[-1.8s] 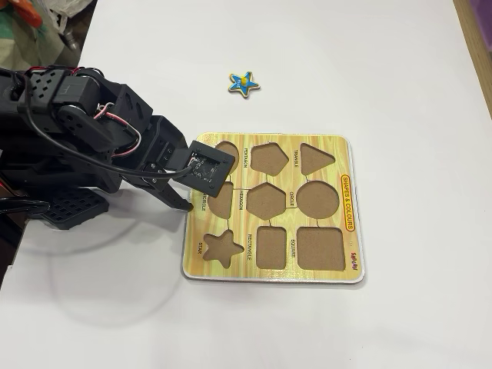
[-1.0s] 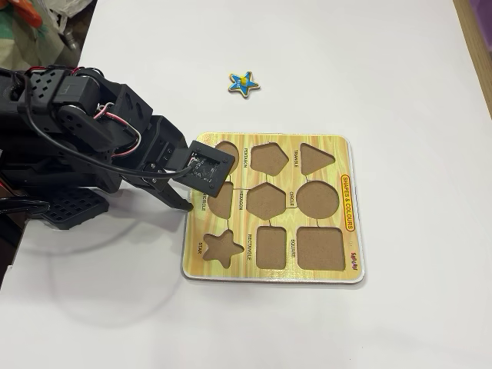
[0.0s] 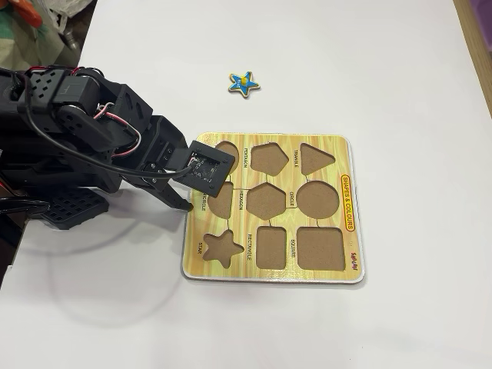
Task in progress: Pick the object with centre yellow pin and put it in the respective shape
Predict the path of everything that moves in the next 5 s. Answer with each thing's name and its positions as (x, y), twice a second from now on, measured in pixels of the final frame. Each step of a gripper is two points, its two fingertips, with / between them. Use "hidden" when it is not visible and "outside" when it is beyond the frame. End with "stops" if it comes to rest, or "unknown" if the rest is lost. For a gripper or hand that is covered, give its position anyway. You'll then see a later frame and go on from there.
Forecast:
gripper: (194, 194)/(184, 212) (194, 195)/(184, 212) (187, 187)/(175, 204) (218, 154)/(209, 172) (233, 98)/(229, 115) (234, 63)/(233, 79) (244, 64)/(243, 79) (254, 72)/(252, 87) (248, 82)/(246, 97) (237, 74)/(237, 88) (235, 85)/(234, 98)

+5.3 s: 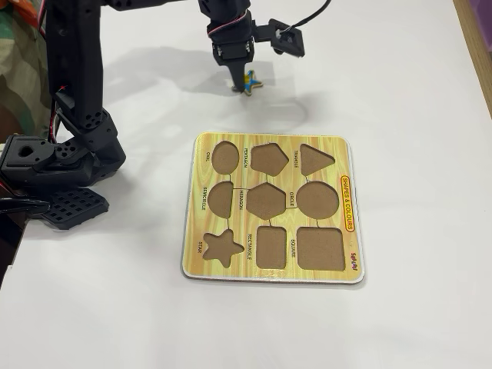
blue star puzzle piece with yellow pin: (247, 82) (251, 78) (251, 78) (251, 78) (251, 78) (252, 76) (252, 74) (254, 72) (261, 70) (263, 82) (259, 113)
gripper: (242, 79)/(241, 93) (246, 76)/(245, 90) (242, 80)/(241, 94) (246, 77)/(246, 91) (251, 72)/(250, 87) (251, 72)/(251, 76) (252, 71)/(251, 76) (252, 71)/(251, 76) (260, 71)/(260, 75) (269, 76)/(269, 80) (258, 112)/(257, 117)

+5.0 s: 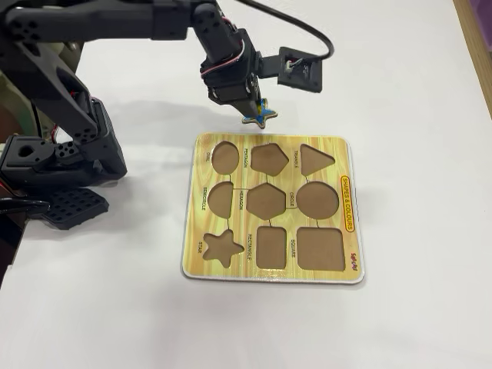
blue star puzzle piece with yellow pin: (259, 113) (245, 149) (232, 184) (218, 220) (227, 229) (227, 234) (222, 236) (218, 238) (214, 241) (221, 242) (218, 244)
gripper: (258, 112)/(257, 117) (249, 146)/(247, 152) (242, 188)/(241, 194) (220, 217)/(218, 223) (223, 227)/(222, 233) (236, 230)/(235, 236) (231, 230)/(231, 236) (220, 235)/(219, 240) (217, 236)/(216, 242) (224, 239)/(223, 245) (220, 239)/(219, 244)

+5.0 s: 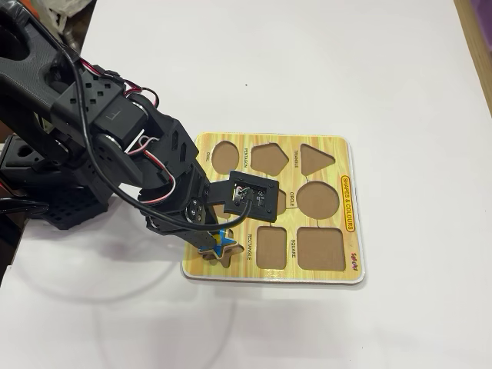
gripper: (220, 239)/(219, 244) (222, 241)/(221, 247) (224, 243)/(223, 249) (225, 239)/(225, 245) (226, 239)/(225, 245) (225, 241)/(225, 244) (225, 241)/(225, 244) (215, 230)/(214, 233) (216, 220)/(214, 224) (232, 194)/(231, 197) (201, 197)/(199, 200)

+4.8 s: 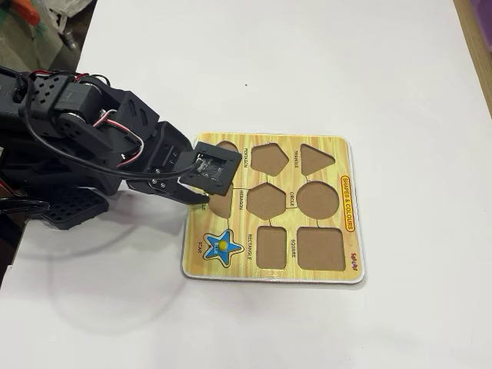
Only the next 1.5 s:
gripper: (214, 196)/(212, 199) (191, 198)/(190, 200) stops

